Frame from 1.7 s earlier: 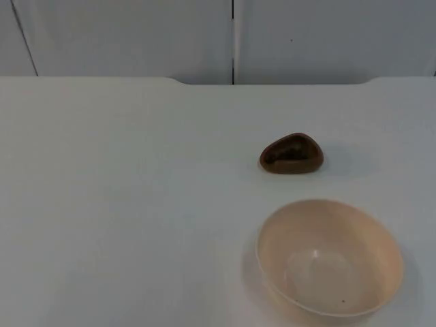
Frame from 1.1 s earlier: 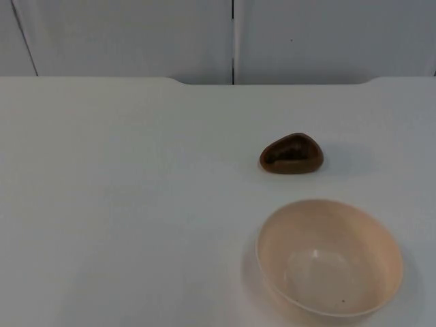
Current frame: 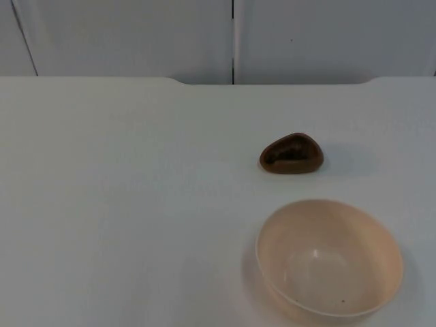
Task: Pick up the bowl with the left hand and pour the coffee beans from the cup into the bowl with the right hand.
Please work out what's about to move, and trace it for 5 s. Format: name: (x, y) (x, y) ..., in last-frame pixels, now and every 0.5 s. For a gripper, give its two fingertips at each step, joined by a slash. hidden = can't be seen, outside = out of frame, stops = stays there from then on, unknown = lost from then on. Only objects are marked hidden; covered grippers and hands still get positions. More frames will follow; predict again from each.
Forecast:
robot's left gripper: outside outside outside outside/(15, 42) outside/(53, 61) (46, 115)/(111, 90) (111, 121)/(187, 111) (158, 143)/(235, 148) (171, 190)/(243, 198) (197, 223)/(269, 239) (204, 228)/(275, 225)

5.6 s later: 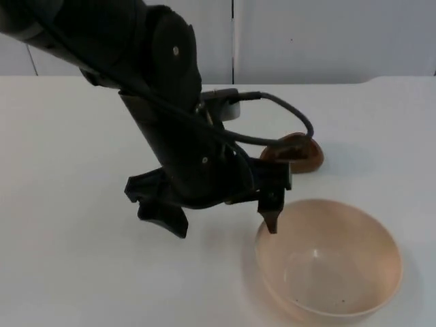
peach plastic bowl: (329, 260) (329, 260) (329, 260) (329, 260) (326, 260) (318, 261) (291, 222) (246, 194) (214, 220) (210, 234) (217, 228)
robot's left gripper: (196, 227)/(265, 222) (216, 245)/(287, 250) (212, 250)/(282, 258) (214, 248)/(281, 249) (226, 249)/(268, 250) (249, 249)/(252, 249) (244, 230)/(245, 230) (177, 174)/(178, 173) (147, 224)/(148, 224) (150, 220)/(151, 220) (155, 215)/(156, 215)

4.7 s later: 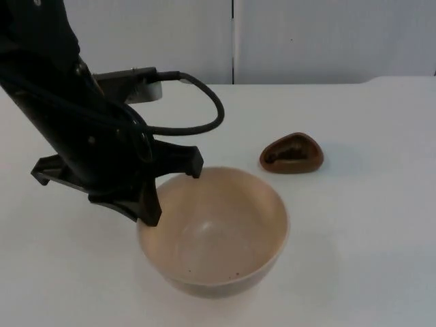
peach plastic bowl: (213, 231) (219, 226) (219, 225) (219, 225) (219, 225) (219, 225) (220, 225) stops
robot's left gripper: (152, 218)/(153, 218) (157, 215)/(158, 215) stops
robot's right gripper: outside outside outside outside outside outside (372, 32)/(433, 16) (319, 73)/(371, 58) (298, 108)/(346, 94) (294, 129)/(339, 117) (302, 135)/(345, 122)

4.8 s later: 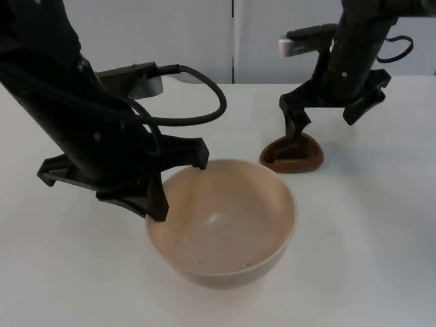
peach plastic bowl: (222, 223) (223, 222) (223, 221) (224, 221) (224, 220) (225, 219) (225, 218) stops
brown scoop-shaped cup: (292, 155) (292, 155) (293, 154) (294, 147) (295, 139) (303, 112) (326, 41) (329, 9) (313, 27) (294, 83) (320, 105)
coffee beans: (286, 154) (286, 154) (287, 153) (288, 146) (289, 139) (296, 111) (314, 40) (316, 8) (299, 26) (279, 84) (303, 112)
robot's right gripper: (301, 134)/(344, 121) (302, 151)/(342, 137) (304, 148)/(335, 139) (315, 146)/(324, 143) (317, 132)/(324, 130) (320, 123)/(327, 121) (349, 37)/(357, 35) outside (330, 23)/(338, 20) (319, 73)/(328, 69) (344, 91)/(352, 86)

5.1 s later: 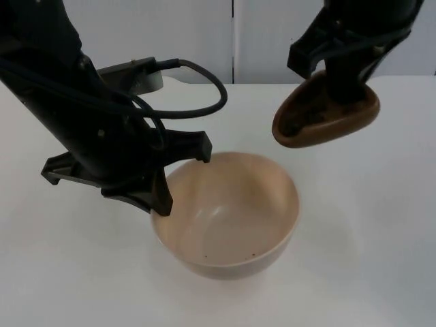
brown scoop-shaped cup: (326, 110) (312, 87) (299, 65) (287, 45) (278, 30) (271, 22) (265, 17) (259, 12) (256, 8) (253, 4) (252, 1)
coffee beans: (307, 118) (295, 100) (283, 83) (272, 68) (264, 56) (257, 50) (248, 110) (235, 212) (228, 249) (226, 243) (226, 242)
robot's right gripper: (342, 89)/(351, 82) (329, 54)/(337, 44) (312, 27)/(319, 16) (289, 3)/outside outside outside outside outside outside outside outside

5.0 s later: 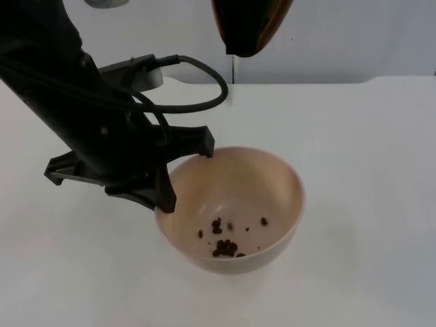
peach plastic bowl: (230, 209) (230, 209) (230, 209) (230, 209) (230, 208) (230, 208) (213, 220) (193, 243) (170, 272) stops
brown scoop-shaped cup: (252, 1) (252, 2) (258, 13) (275, 38) (308, 36) (318, 46) (314, 45) (307, 75) (332, 153) (343, 212) (344, 254)
coffee beans: (226, 242) (223, 244) (225, 244) (225, 244) (224, 243) (224, 243) (206, 255) (189, 277) (175, 306) stops
robot's left gripper: (168, 204)/(169, 204) (168, 204)/(169, 204) (168, 204)/(169, 204) (168, 204)/(169, 204) (168, 204)/(169, 203) (168, 204)/(169, 203) (157, 206)/(158, 206) (128, 246)/(129, 246) (111, 272)/(112, 272) stops
robot's right gripper: outside outside outside outside outside (336, 29)/(345, 22) (334, 31)/(342, 27) (321, 73)/(330, 68) (352, 142)/(361, 139) (373, 197)/(382, 194) (368, 249)/(378, 247)

